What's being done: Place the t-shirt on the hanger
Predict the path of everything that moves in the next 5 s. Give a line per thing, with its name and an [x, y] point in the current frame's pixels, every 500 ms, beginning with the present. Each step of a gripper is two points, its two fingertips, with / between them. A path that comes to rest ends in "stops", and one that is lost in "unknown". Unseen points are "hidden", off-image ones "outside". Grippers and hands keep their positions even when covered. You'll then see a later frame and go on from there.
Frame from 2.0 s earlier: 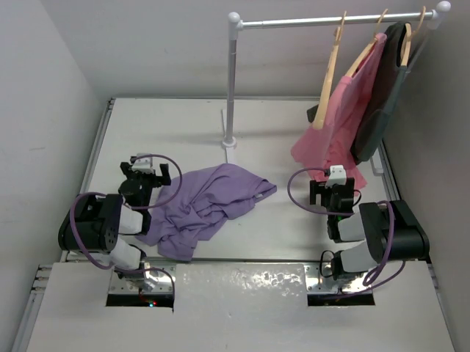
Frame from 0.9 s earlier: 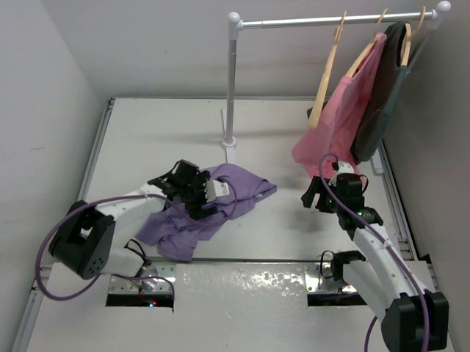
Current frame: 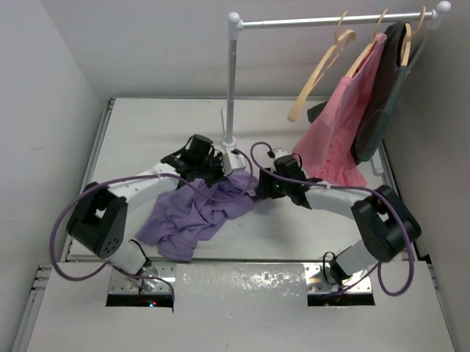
purple t-shirt: [198, 208] [197, 194] [196, 176] [209, 197] [216, 213] [212, 218] [208, 222] [207, 223] [206, 222] [206, 218] [206, 213]
robot's left gripper: [227, 178]/[227, 179] [214, 164]/[215, 165] [196, 123]/[197, 124] [194, 175]/[202, 200] [176, 144]/[194, 155] [108, 140]/[134, 133] [166, 175]/[176, 191] [188, 198]/[193, 214] [185, 201]/[185, 202] [172, 169]/[173, 170] [161, 147]/[162, 148]
robot's right gripper: [257, 192]/[269, 190] [241, 184]/[248, 183] [232, 121]/[232, 121] [260, 184]/[260, 184] [215, 167]/[215, 167] [166, 205]/[169, 181] [213, 214]/[220, 201] [215, 226]/[222, 212] [212, 220]/[212, 220] [243, 208]/[243, 208] [255, 196]/[255, 195]

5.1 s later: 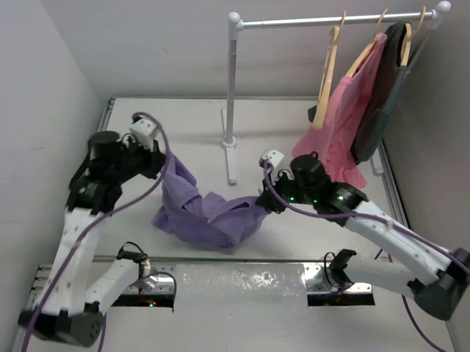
purple t-shirt: [206, 212] [214, 219] [214, 219] [214, 219] [214, 217] stops
beige hanger: [328, 75] [327, 75] [327, 75] [326, 75] [327, 75] [325, 73] [325, 73] [317, 67] [309, 61] [297, 60] [287, 97]
robot's left gripper: [168, 156]/[169, 157] [161, 179]/[180, 188] [211, 178]/[211, 200] [211, 202]/[211, 203] [210, 178]/[210, 179] [207, 172]/[207, 173] [207, 172]/[208, 173] [206, 173]/[207, 174] [206, 173]/[207, 174] [205, 173]/[206, 173] [201, 168]/[202, 169]
robot's right gripper: [256, 201]/[257, 201] [255, 207]/[267, 200] [254, 200]/[270, 187] [252, 188]/[269, 176] [250, 119]/[269, 108] [301, 53]/[330, 53] [310, 55]/[336, 56] [309, 65]/[323, 66] [308, 72]/[311, 72] [297, 64]/[300, 64] [289, 104]/[292, 103]

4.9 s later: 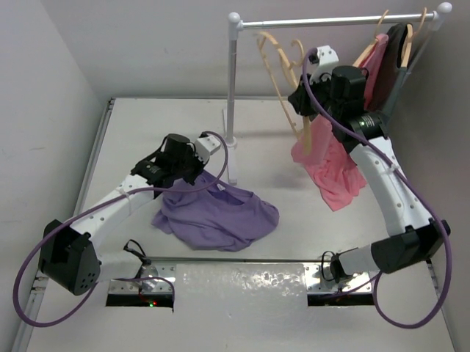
beige hanger: [288, 87] [285, 139] [278, 176] [270, 191] [263, 196] [255, 191] [244, 186] [237, 197] [231, 195] [229, 196] [227, 198]
robot's left gripper: [201, 169]/[202, 170] [200, 164]/[201, 165] [197, 163]/[198, 164] [200, 161]/[201, 162] [205, 166]/[206, 167] [212, 168]/[212, 169] [217, 163]/[218, 164] [206, 168]/[213, 185] [191, 163]/[190, 186] [206, 183]/[205, 187] [207, 187]/[206, 190]
robot's right gripper: [290, 97]/[293, 96] [286, 141]/[288, 139] [284, 191]/[286, 189] [277, 200]/[278, 199] [264, 202]/[265, 201] [258, 196]/[259, 194] [249, 191]/[250, 189] [241, 204]/[242, 203] [236, 202]/[237, 201] [236, 202]/[237, 200] [231, 199]/[232, 197]

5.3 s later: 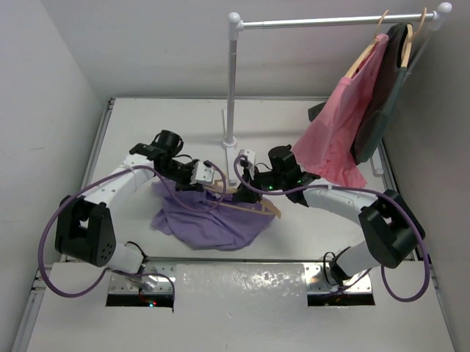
beige hanger: [225, 199] [218, 185] [208, 174] [202, 166] [205, 167] [213, 173] [210, 178] [207, 187] [211, 192] [217, 193] [219, 195]
robot's left gripper: [205, 187]/[204, 190] [193, 181]/[194, 184] [189, 173]/[191, 175] [189, 173]/[191, 175] [186, 179]/[187, 181] [186, 179]/[187, 182] [185, 182]/[187, 185] [182, 195]/[183, 198] [181, 190]/[181, 193] [198, 189]/[199, 192] [205, 193]/[205, 196]
robot's right gripper: [231, 198]/[232, 196] [225, 169]/[240, 153] [238, 173]/[247, 171] [227, 190]/[232, 189] [260, 176]/[260, 176] [263, 179]/[264, 179] [243, 188]/[243, 188] [269, 181]/[269, 181] [271, 171]/[272, 171] [236, 183]/[244, 174] [237, 195]/[242, 179]

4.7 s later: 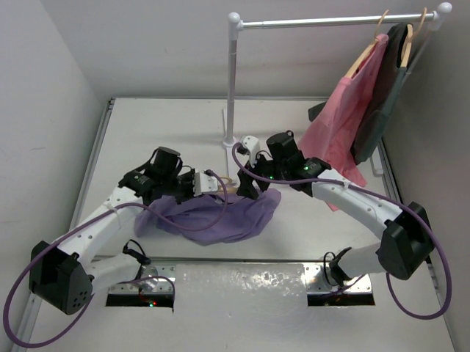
purple t-shirt: [209, 215] [210, 216] [213, 219] [223, 222] [231, 221] [239, 213] [265, 193] [274, 178] [272, 146] [287, 120] [304, 114]
beige hanger: [219, 195] [219, 196] [223, 200] [232, 203] [243, 198] [256, 183] [285, 146] [301, 123] [300, 88] [321, 61] [335, 49]
robot's left gripper: [202, 191]/[203, 195] [206, 192]/[206, 195] [208, 194]/[208, 198] [214, 192]/[213, 196] [210, 181]/[210, 193] [207, 144]/[221, 170] [189, 128]/[213, 148] [182, 129]/[208, 146] [175, 127]/[202, 143] [167, 131]/[195, 146] [161, 137]/[190, 151]
robot's right gripper: [238, 192]/[246, 177] [235, 201]/[239, 186] [234, 201]/[234, 200] [240, 203]/[241, 201] [254, 209]/[254, 207] [265, 192]/[267, 190] [294, 158]/[296, 157] [311, 136]/[314, 135] [296, 102]/[299, 102] [323, 67]/[326, 66] [338, 46]/[341, 46]

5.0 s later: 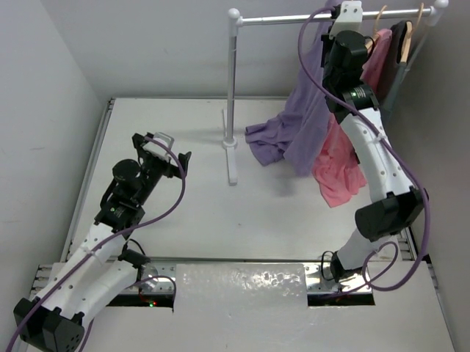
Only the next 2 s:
beige hanger: [336, 48] [333, 53] [333, 63] [332, 66] [331, 67]
robot's left gripper: [161, 137]/[190, 151] [155, 142]/[184, 154] [157, 142]/[185, 154] [154, 147]/[183, 158] [125, 172]/[154, 171]
robot's right gripper: [337, 44]/[340, 44] [332, 52]/[335, 52] [321, 63]/[340, 63] [321, 86]/[356, 83] [278, 189]/[297, 184]

